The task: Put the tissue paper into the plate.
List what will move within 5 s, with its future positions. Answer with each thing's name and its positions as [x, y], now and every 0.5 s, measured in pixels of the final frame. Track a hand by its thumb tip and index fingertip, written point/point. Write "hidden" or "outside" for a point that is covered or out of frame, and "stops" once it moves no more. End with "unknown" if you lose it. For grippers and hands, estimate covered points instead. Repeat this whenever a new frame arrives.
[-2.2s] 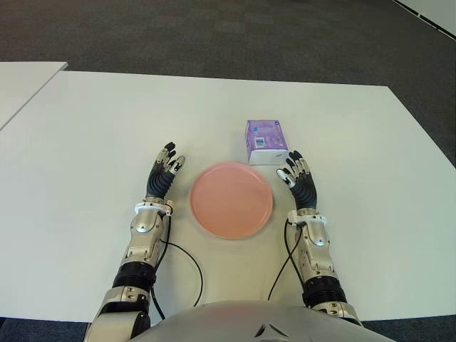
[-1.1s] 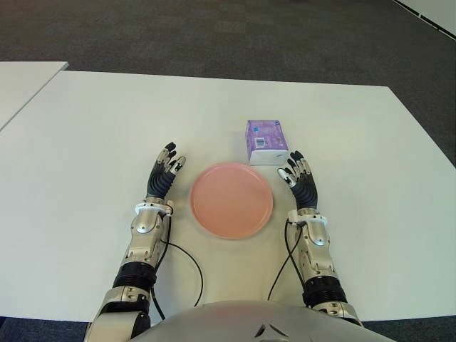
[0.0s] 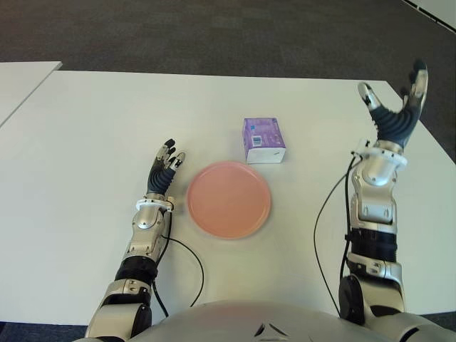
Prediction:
right robot hand: [362, 85]/[420, 62] [326, 89]/[366, 55] [291, 93]/[313, 48] [270, 106]/[277, 59] [270, 133]/[267, 95] [271, 146]/[263, 113] [270, 150]/[263, 118] [268, 150]/[261, 117] [264, 149]/[258, 116] [261, 152]/[254, 120] [260, 157]/[253, 125]

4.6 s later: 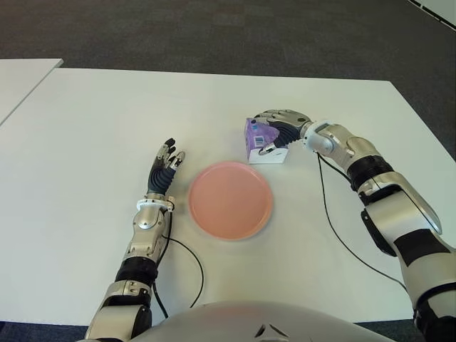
right robot hand: [260, 153]/[253, 121] [260, 157]/[253, 126] [262, 159]/[254, 128] [263, 161]/[255, 129] [263, 164]/[254, 131] [263, 167]/[253, 133] [261, 165]/[252, 132] [260, 164]/[254, 133] [259, 163]/[257, 134] stops

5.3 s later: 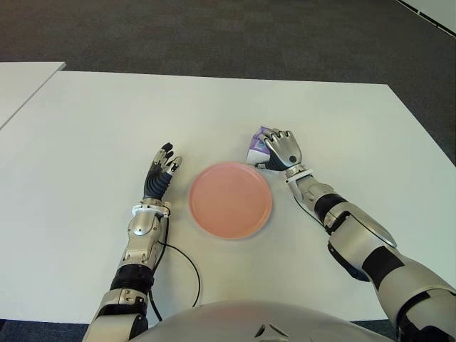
purple tissue pack: [269, 148] [269, 149] [269, 150] [269, 148] [273, 133] [274, 122] [268, 119] [245, 133] [226, 148] [224, 166] [223, 185]
right robot hand: [256, 165]/[259, 136] [256, 167]/[259, 138] [254, 167]/[259, 139] [256, 165]/[258, 135] [259, 150]/[263, 120] [260, 140]/[266, 109] [254, 140]/[260, 107] [234, 158]/[237, 124] [217, 176]/[217, 141] [220, 196]/[214, 159] [222, 215]/[210, 178]

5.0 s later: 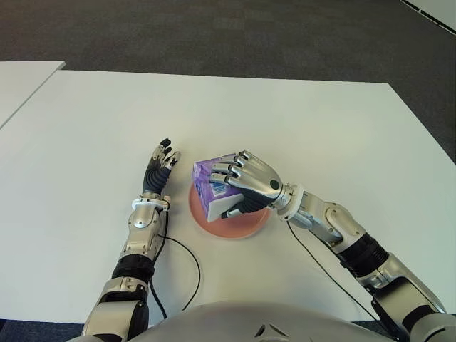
right robot hand: [222, 216]/[210, 179] [223, 214]/[211, 179] [223, 217]/[206, 175] [224, 219]/[202, 169] [226, 216]/[207, 164] [242, 190]/[231, 136] [273, 136]/[283, 80] [299, 94]/[326, 37] [305, 100]/[341, 52] [307, 114]/[339, 80] [306, 127]/[329, 104]

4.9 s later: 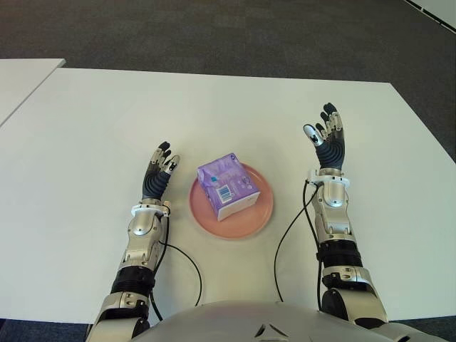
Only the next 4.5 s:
right robot hand: [306, 127]/[329, 104] [306, 127]/[330, 104] [307, 125]/[331, 103] [308, 126]/[331, 103] [308, 127]/[332, 103] [302, 134]/[324, 111] [292, 147]/[311, 125] [282, 160]/[298, 138] [282, 160]/[299, 139] [285, 158]/[304, 136]

